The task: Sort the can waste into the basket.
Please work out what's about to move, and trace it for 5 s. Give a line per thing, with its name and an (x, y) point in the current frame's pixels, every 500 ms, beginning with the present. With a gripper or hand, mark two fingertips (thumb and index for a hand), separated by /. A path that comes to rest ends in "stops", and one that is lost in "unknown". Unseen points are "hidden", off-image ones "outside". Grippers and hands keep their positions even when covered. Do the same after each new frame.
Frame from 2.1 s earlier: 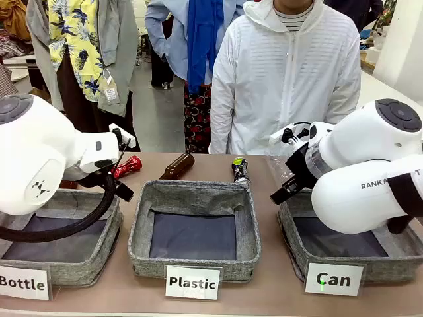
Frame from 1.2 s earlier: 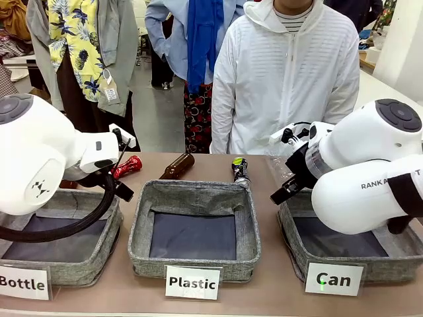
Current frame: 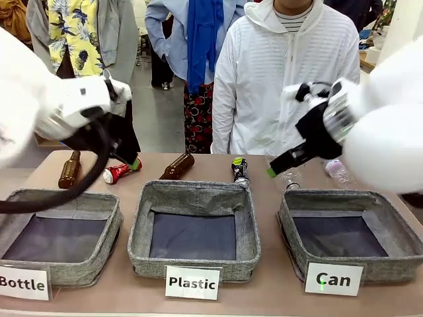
small plastic bottle with pink label and blue cap: (338, 172) (338, 172) (338, 172) (338, 172) (338, 172) (338, 172) (323, 167) (284, 155) (243, 179) (216, 227) (183, 239)
person's hand: outside outside outside (291, 118)/(287, 126) (315, 139)/(308, 147) (339, 161)/(329, 169) (337, 167)/(323, 178) (297, 149)/(276, 168) (256, 169)/(231, 190) (245, 201)/(218, 219) (247, 156)/(234, 168)
robot's left gripper: (136, 169)/(109, 157) (70, 124)/(59, 136) outside outside outside outside stops
robot's right gripper: (296, 163)/(270, 175) (351, 141)/(335, 124) outside outside outside (399, 142)/(382, 115) (371, 143)/(350, 122) outside outside (378, 152)/(359, 128) (358, 151)/(340, 130)

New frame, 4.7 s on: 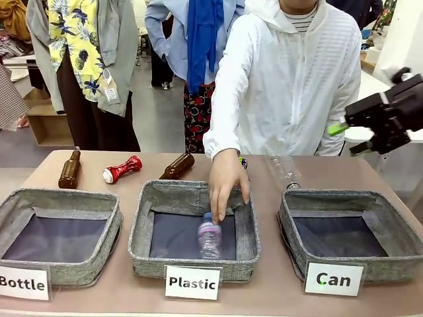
small plastic bottle with pink label and blue cap: (210, 239) (165, 239) stops
person's hand: (247, 202)/(221, 219) (247, 125)/(242, 134) (235, 147)/(231, 152) (243, 149)/(238, 155) (251, 151)/(246, 158) (260, 153)/(254, 160) (268, 155)/(262, 163) (277, 157)/(269, 166) (285, 160)/(277, 169) (293, 162)/(285, 172) (272, 131)/(267, 137)
robot's right gripper: (349, 154)/(329, 133) (371, 150)/(353, 128) (318, 147)/(291, 133) (280, 157)/(250, 151) (288, 156)/(259, 149) (276, 153)/(245, 148) (253, 154)/(223, 150) (253, 154)/(223, 150) (250, 155)/(220, 150) (261, 155)/(227, 155) (344, 193)/(298, 194)

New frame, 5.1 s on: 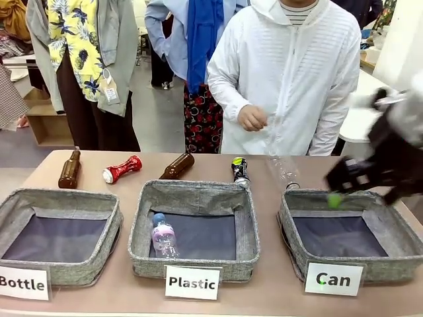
large clear plastic bottle: (282, 168) (282, 168) (282, 168) (282, 158) (282, 149) (243, 120) (217, 184) (215, 211) (217, 222) (220, 231) (223, 231)
person's hand: (266, 123)/(262, 128) (258, 124)/(254, 128) (271, 126)/(267, 130) (278, 127)/(272, 135) (286, 129)/(277, 140) (260, 108)/(239, 125) (242, 171)/(217, 170) (240, 164)/(222, 163) (241, 135)/(232, 138) (243, 111)/(240, 118) outside
robot's right gripper: (373, 201)/(324, 199) outside/(422, 158) outside/(419, 159) outside/(382, 147) (352, 137)/(317, 127) outside outside/(405, 136) (335, 134)/(302, 124) (301, 137)/(273, 122) (339, 148)/(307, 136) (290, 156)/(259, 150)

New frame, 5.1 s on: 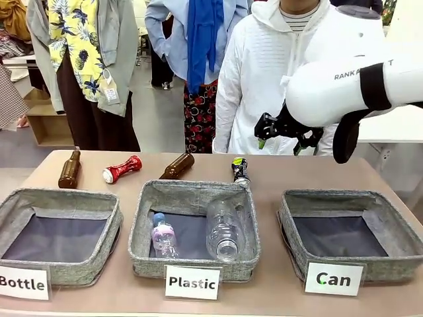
crushed black Pepsi can: (241, 172) (241, 172) (241, 172) (244, 173) (249, 173) (257, 171) (287, 169) (341, 189) (361, 193) (357, 216) (356, 245)
brown glass bottle: (176, 169) (176, 169) (176, 169) (176, 169) (176, 169) (176, 169) (172, 166) (151, 155) (95, 168) (86, 211) (80, 231)
person's hand: outside outside outside (202, 142)/(198, 147) (200, 152)/(186, 154) (195, 167)/(169, 164) (190, 165)/(167, 161) (169, 150)/(145, 148) (117, 158)/(88, 158) (107, 195)/(78, 199) (110, 202)/(87, 209)
robot's right gripper: (292, 155)/(260, 148) (298, 164)/(266, 159) (270, 166)/(241, 164) (260, 178)/(234, 178) (252, 181)/(245, 182) (258, 179)/(247, 178) (288, 170)/(276, 171) (356, 202)/(350, 210) (365, 193)/(364, 204) (363, 197)/(361, 219) (363, 196)/(361, 220)

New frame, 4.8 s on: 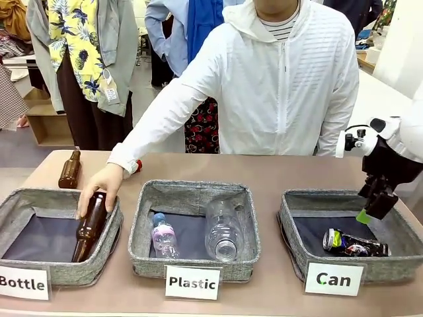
brown glass bottle: (91, 227) (64, 236) (67, 236) (69, 235) stops
person's hand: (109, 210)/(83, 215) (111, 190)/(93, 199) (176, 161)/(166, 168) (229, 137)/(225, 143) outside outside (213, 137)/(209, 141) (189, 114)/(183, 119) (128, 143)/(105, 144) (93, 169)/(66, 160) (85, 173)/(62, 165)
robot's left gripper: outside outside outside (32, 160)/(33, 189) (32, 158)/(35, 187) (31, 157)/(34, 187) (63, 137)/(52, 161) (83, 121)/(62, 139) outside outside outside
robot's right gripper: (362, 198)/(360, 220) (360, 196)/(354, 217) (344, 194)/(331, 188) (362, 164)/(378, 132) (351, 175)/(358, 147) stops

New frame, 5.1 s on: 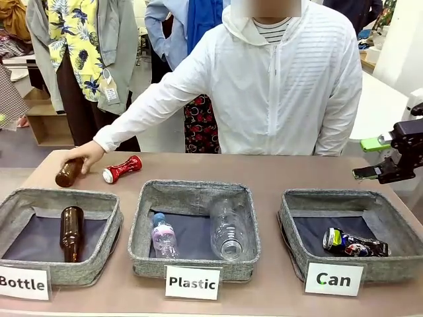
brown glass bottle: (71, 168) (57, 187) (44, 205) (41, 224) (35, 236) (34, 237) (44, 235) (49, 234) stops
person's hand: (84, 172)/(62, 166) (73, 182)/(47, 180) (65, 190)/(37, 193) (68, 195)/(44, 199) (89, 170)/(71, 174) (139, 133)/(129, 137) (193, 146)/(186, 150) (225, 155)/(220, 158) outside outside outside
robot's left gripper: outside outside outside outside outside (4, 118)/outside (101, 136)/(75, 139) (134, 163)/(114, 156) (131, 161)/(112, 153) (126, 168)/(115, 156) (131, 179)/(123, 169)

